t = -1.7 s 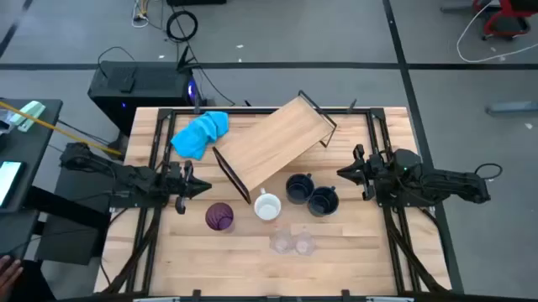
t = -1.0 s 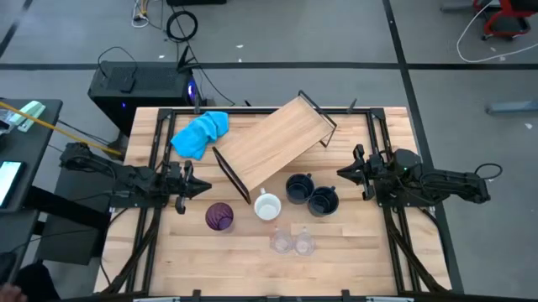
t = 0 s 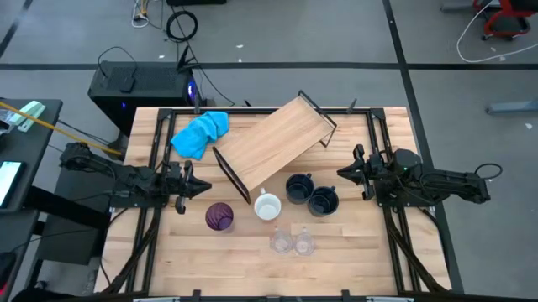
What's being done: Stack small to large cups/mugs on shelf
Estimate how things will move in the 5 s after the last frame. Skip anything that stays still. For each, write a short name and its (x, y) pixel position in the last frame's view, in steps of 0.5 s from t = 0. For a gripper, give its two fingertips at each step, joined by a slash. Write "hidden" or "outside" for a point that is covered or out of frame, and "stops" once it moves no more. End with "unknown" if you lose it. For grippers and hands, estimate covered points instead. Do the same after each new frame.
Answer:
robot's left gripper: (211, 185)/(211, 187) (211, 185)/(211, 187) (211, 186)/(211, 186) (211, 185)/(211, 187) (211, 178)/(210, 179) (211, 187)/(211, 188) (215, 189)/(215, 191) (210, 194)/(212, 198) (206, 199)/(212, 207) stops

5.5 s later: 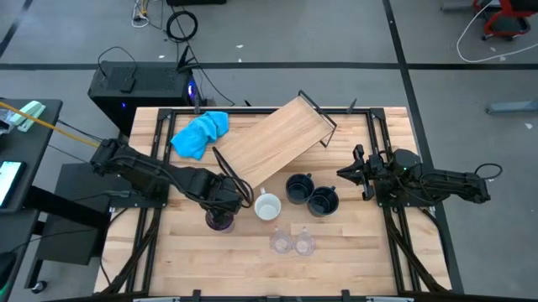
purple plastic cup: (220, 217) (220, 218) (220, 226) (229, 211) (240, 188) (251, 168) (252, 166) (249, 170) (248, 166) stops
robot's left gripper: (213, 202)/(218, 209) (217, 204)/(219, 207) (215, 211)/(215, 211) (234, 207)/(234, 208) (239, 165)/(239, 166) (242, 154)/(243, 155) (243, 153)/(243, 153) (241, 157)/(241, 158) (239, 153)/(240, 153) stops

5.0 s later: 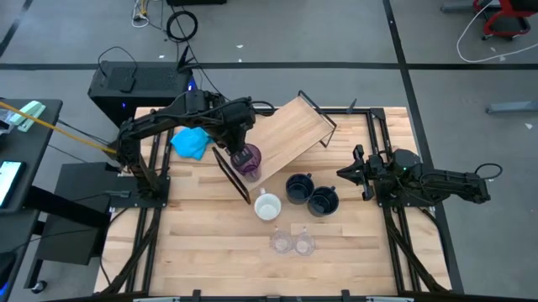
robot's left gripper: (239, 149)/(240, 151) (238, 151)/(242, 157) (238, 154)/(243, 161) (238, 157)/(242, 163) (237, 156)/(242, 162) (238, 155)/(241, 161) (236, 151)/(239, 157) (235, 149)/(238, 155) (232, 145)/(235, 151) (221, 143)/(223, 148) (218, 165)/(218, 168)

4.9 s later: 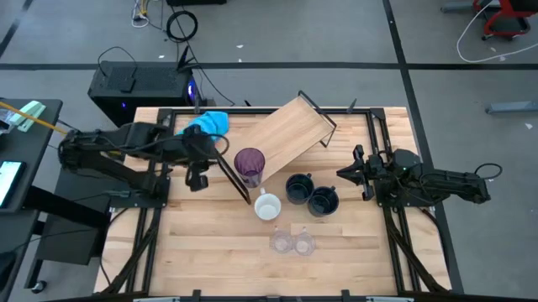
robot's left gripper: (217, 159)/(217, 163) (218, 179)/(218, 180) (223, 192)/(223, 192) (224, 196)/(224, 198) (220, 207)/(220, 208) (225, 199)/(225, 199) (226, 198)/(225, 199) (222, 196)/(222, 197) (222, 196)/(221, 197) (215, 193)/(215, 193) (212, 187)/(212, 188)
robot's right gripper: (337, 174)/(336, 172) (337, 174)/(336, 172) (338, 172)/(338, 170) (338, 167)/(337, 165) (319, 180)/(318, 178) (304, 191)/(303, 189) (293, 202)/(292, 200) (283, 214)/(280, 207) (278, 217)/(275, 211) (277, 221)/(272, 211) (276, 222)/(271, 212)

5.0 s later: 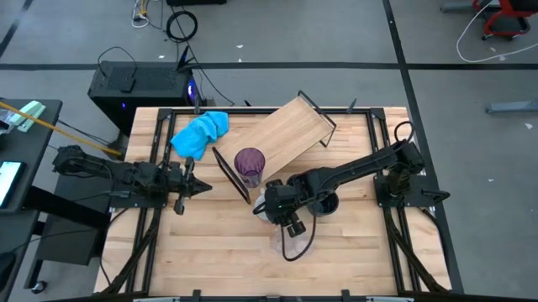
white and orange mug: (267, 206) (267, 206) (269, 205) (271, 204) (274, 203) (278, 198) (283, 185) (284, 171) (281, 158) (280, 156) (277, 154)
robot's right gripper: (276, 222)/(271, 212) (278, 220)/(273, 212) (279, 214)/(277, 210) (279, 213)/(278, 212) (281, 215)/(281, 215) (285, 210)/(284, 209) (290, 196)/(290, 195) (292, 182)/(292, 181) (286, 170)/(285, 168) (284, 169)/(284, 168) (281, 165)/(280, 161)

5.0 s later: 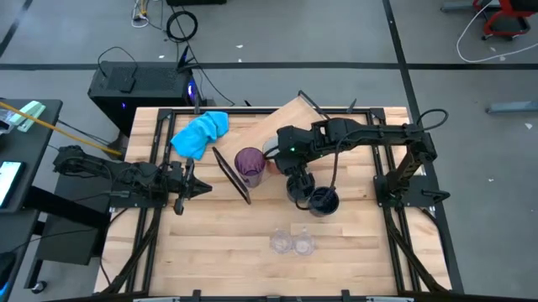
robot's right gripper: (281, 165)/(280, 161) (279, 161)/(277, 155) (288, 155)/(285, 144) (303, 137)/(301, 127) (295, 138)/(293, 129) (289, 144)/(287, 134) (287, 145)/(285, 136) (286, 146)/(284, 137) (286, 146)/(284, 137) (286, 146)/(284, 137) (291, 143)/(289, 134)

